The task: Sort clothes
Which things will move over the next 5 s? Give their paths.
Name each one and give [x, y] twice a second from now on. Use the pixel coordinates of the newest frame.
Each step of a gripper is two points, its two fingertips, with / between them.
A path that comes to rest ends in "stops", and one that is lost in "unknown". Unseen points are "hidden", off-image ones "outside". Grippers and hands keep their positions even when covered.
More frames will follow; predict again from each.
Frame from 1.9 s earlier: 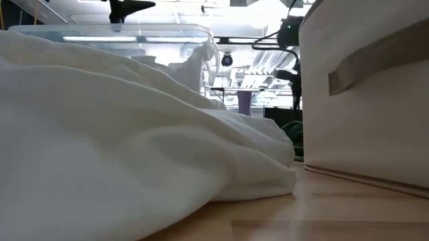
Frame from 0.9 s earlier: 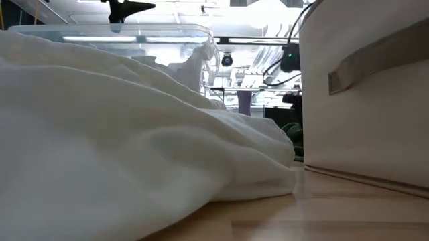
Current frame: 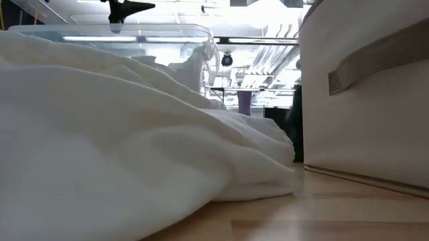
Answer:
dark green garment: [310, 122] [295, 10] hidden hidden hidden hidden hidden hidden hidden hidden hidden
cream white garment: [121, 142] [121, 142] [121, 142] [121, 142] [121, 142] [121, 142] [121, 142] [121, 142] [124, 141] [142, 135] [161, 128]
beige fabric basket: [367, 94] [367, 94] [367, 94] [367, 94] [367, 94] [376, 94] stops
left gripper: [156, 5]/[117, 32] [154, 0]/[117, 23] [153, 0]/[119, 19] [153, 0]/[119, 19] [153, 0]/[118, 20] [151, 0]/[122, 20] [156, 49]/[125, 62] [160, 98]/[128, 104] [164, 137]/[131, 137] outside outside

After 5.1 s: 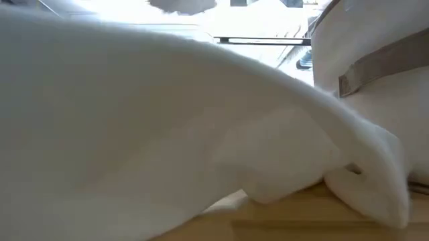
cream white garment: [164, 127] [164, 127] [164, 127] [164, 127] [164, 127] [164, 127] [164, 127] [187, 167] [265, 23] [143, 28] [134, 97]
small white garment: [182, 3] [172, 9] [161, 15] hidden hidden hidden hidden [146, 92] [146, 92] [146, 92] hidden
left gripper: outside outside outside outside [151, 5]/[115, 0] outside [320, 72]/[282, 77] [281, 149]/[266, 150] outside outside [139, 9]/[111, 0]

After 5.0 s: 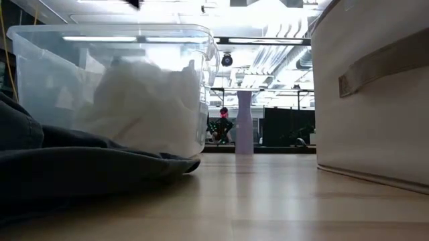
dark gray garment: [64, 159] [64, 159] [64, 158] [59, 144] [171, 87] [246, 36] [275, 7] [303, 27] [315, 32] [318, 28] [318, 27]

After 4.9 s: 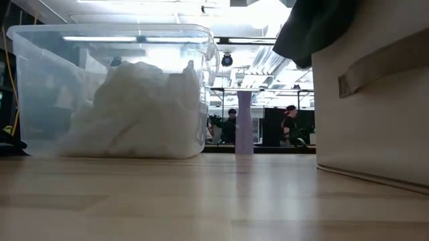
cream white garment: [135, 98] [135, 98] [135, 98] [135, 98] [135, 98] [139, 96] [143, 95] [144, 95] [144, 98] stops
clear plastic bin: [113, 91] [113, 91] [113, 91] [113, 91] [113, 91] [117, 89] [121, 87] [122, 88] [121, 90] stops
left gripper: outside outside outside outside outside outside [99, 8]/[78, 62] [99, 14]/[77, 67] [98, 24]/[77, 74] [97, 34]/[76, 81] [97, 34]/[76, 81]
right gripper: outside outside outside outside outside outside [264, 12]/[300, 15] [273, 12]/[305, 19] [288, 13]/[314, 24] [303, 13]/[322, 30] outside

